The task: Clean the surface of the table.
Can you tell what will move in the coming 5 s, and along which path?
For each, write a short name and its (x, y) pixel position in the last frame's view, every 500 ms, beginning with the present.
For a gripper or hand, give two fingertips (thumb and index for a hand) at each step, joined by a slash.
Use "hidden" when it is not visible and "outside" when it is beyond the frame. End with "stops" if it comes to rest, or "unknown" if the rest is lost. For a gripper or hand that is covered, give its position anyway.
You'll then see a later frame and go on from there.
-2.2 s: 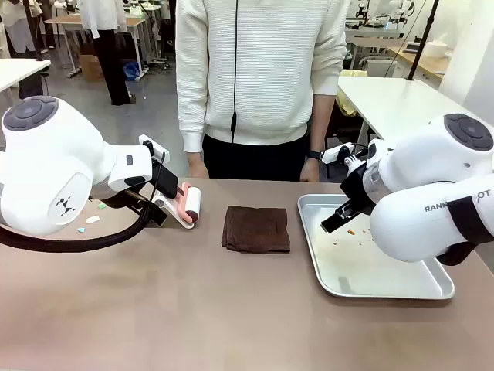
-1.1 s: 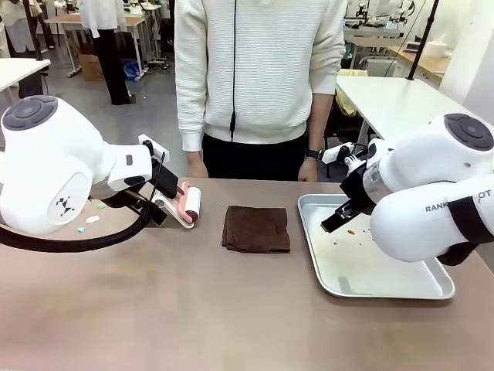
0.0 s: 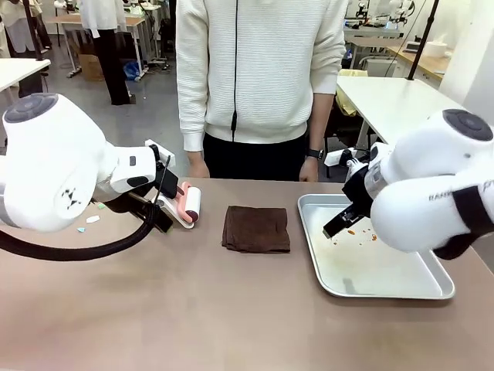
robot's left gripper: (169, 234)/(143, 217) (128, 235)/(98, 234) (55, 177)/(49, 204) (5, 168)/(12, 205) (26, 159)/(31, 197) (26, 158)/(31, 197) (14, 162)/(17, 199) (28, 130)/(25, 163) (92, 137)/(77, 160) (130, 154)/(107, 171) (142, 162)/(117, 180)
robot's right gripper: (352, 221)/(325, 235) (371, 239)/(343, 232) (399, 223)/(396, 193) (458, 239)/(463, 200) (481, 242)/(491, 204) (479, 243)/(489, 205) (476, 242)/(484, 205) (453, 204)/(452, 171) (359, 196)/(339, 171) (310, 239)/(280, 224) (306, 249)/(276, 236)

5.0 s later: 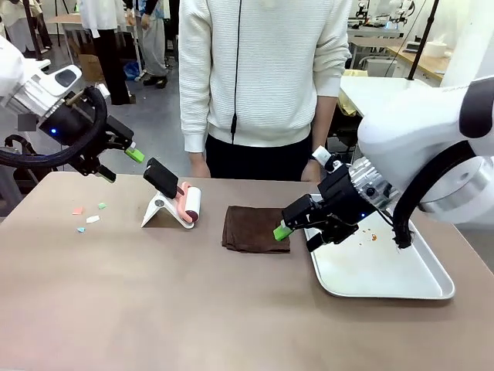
robot's left gripper: (142, 162)/(117, 180) (145, 162)/(120, 180) (163, 158)/(138, 179) (169, 169)/(143, 188) (167, 174)/(141, 191) (168, 174)/(142, 191) (168, 172)/(142, 190) (163, 181)/(154, 186) (164, 178)/(161, 180) (165, 176)/(160, 180) (164, 172)/(158, 176)
robot's right gripper: (306, 249)/(276, 236) (303, 244)/(273, 230) (283, 220)/(252, 207) (286, 219)/(255, 207) (288, 227)/(257, 218) (286, 230)/(255, 223) (287, 231)/(256, 225) (273, 232)/(268, 231) (274, 230)/(264, 228) (270, 229)/(267, 229) (266, 227)/(263, 226)

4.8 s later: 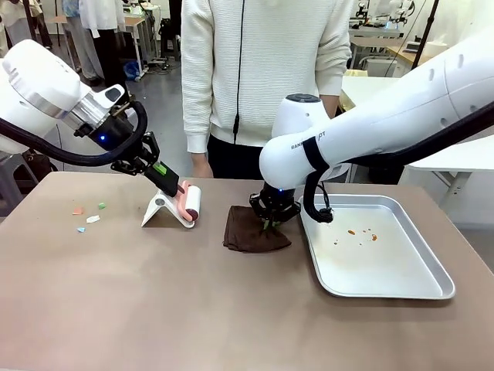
pink lint roller with black handle: (176, 190) (181, 173) (159, 163) (98, 176) (41, 199) (23, 202) (19, 198) stops
brown cloth: (254, 230) (245, 222) (263, 204) (304, 219) (355, 232) (438, 225) (457, 230) stops
hand on the right: outside outside (305, 185)/(311, 193) (305, 185)/(311, 193) (306, 185)/(312, 193) (305, 185)/(311, 193) (304, 185)/(310, 193) (303, 185)/(310, 193) (303, 183)/(310, 192) (319, 155)/(332, 170) (325, 148)/(346, 167)
robot's left gripper: (165, 175)/(160, 179) (166, 160)/(161, 165) (144, 145)/(141, 152) (70, 164)/(71, 172) (3, 187)/(7, 196) outside stops
robot's right gripper: (270, 229)/(267, 228) (255, 211)/(253, 209) (267, 188)/(266, 184) (307, 208)/(307, 204) (359, 213)/(359, 209) (453, 214)/(454, 210) (470, 217)/(472, 213) stops

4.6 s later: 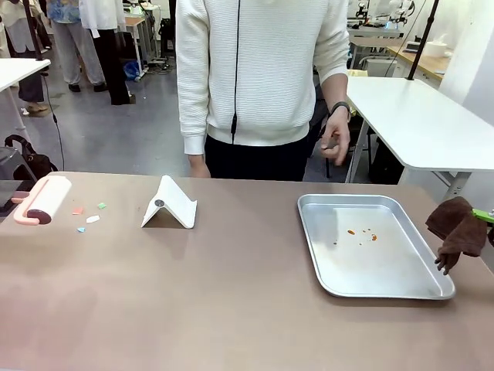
brown cloth: (457, 230) (457, 230) (446, 229) (419, 222) (399, 220) (387, 230) (383, 233) (371, 234) (341, 243) (344, 244) (355, 244)
hand on the left: (209, 185)/(203, 193) (209, 185)/(203, 193) (209, 185)/(203, 193) (209, 185)/(203, 193) (209, 185)/(202, 193) (206, 185)/(200, 193) (199, 186)/(193, 194) (187, 189)/(182, 197) (186, 193)/(180, 202) (199, 191)/(193, 199) (217, 186)/(210, 195)
hand on the right: (323, 148)/(338, 165) (326, 148)/(348, 168) (327, 148)/(353, 170) (325, 147)/(350, 170) (324, 148)/(349, 170) (319, 151)/(339, 169) (298, 163)/(302, 167) (289, 177)/(294, 183) (292, 181)/(298, 188) (301, 182)/(307, 189) (312, 182)/(318, 190)
robot's right gripper: (470, 218)/(472, 214) (470, 218)/(472, 214) (468, 219)/(470, 215) (425, 208)/(425, 205) (405, 209)/(404, 206) (390, 223)/(388, 221) (381, 233)/(378, 232) (368, 232)/(365, 231) (337, 241)/(335, 240) (332, 249)/(330, 249) (348, 249)/(346, 249)

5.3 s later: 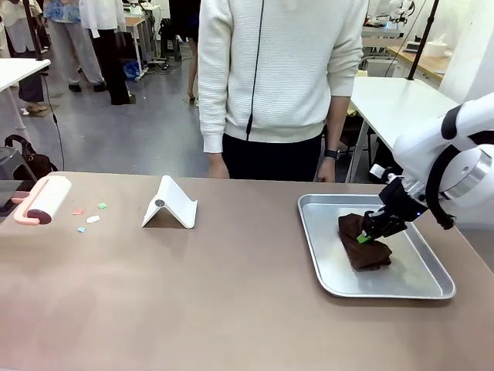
brown cloth: (362, 243) (362, 240) (363, 234) (373, 211) (385, 200) (398, 196) (408, 192) stops
hand on the left: (228, 184)/(221, 192) (220, 184)/(213, 192) (212, 184)/(206, 192) (210, 184)/(203, 192) (207, 184)/(201, 192) (205, 183)/(199, 191) (205, 182)/(198, 191) (208, 184)/(201, 192) stops
hand on the right: (319, 182)/(324, 191) (310, 183)/(316, 192) (303, 185)/(309, 193) (303, 185)/(309, 193) (303, 184)/(309, 193) (304, 183)/(310, 192) (304, 183)/(310, 192) (302, 184)/(308, 192) stops
robot's right gripper: (361, 244)/(359, 243) (365, 236)/(363, 235) (357, 233)/(355, 231) (364, 207)/(364, 203) (413, 167)/(414, 162) (417, 176)/(419, 172) stops

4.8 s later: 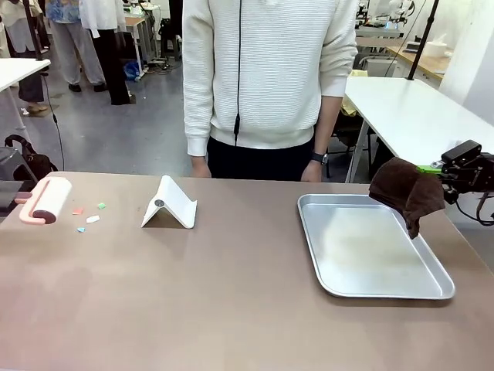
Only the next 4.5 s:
pink lint roller with black handle: (22, 199) (23, 202) (25, 205) (28, 207) (40, 205) (55, 202) (77, 198) (94, 193) (72, 179) (23, 189)
robot's left gripper: outside outside outside outside (10, 199)/(7, 205) (35, 194)/(31, 200) (59, 192)/(54, 197) (77, 188)/(73, 193) (58, 174)/(56, 180) outside

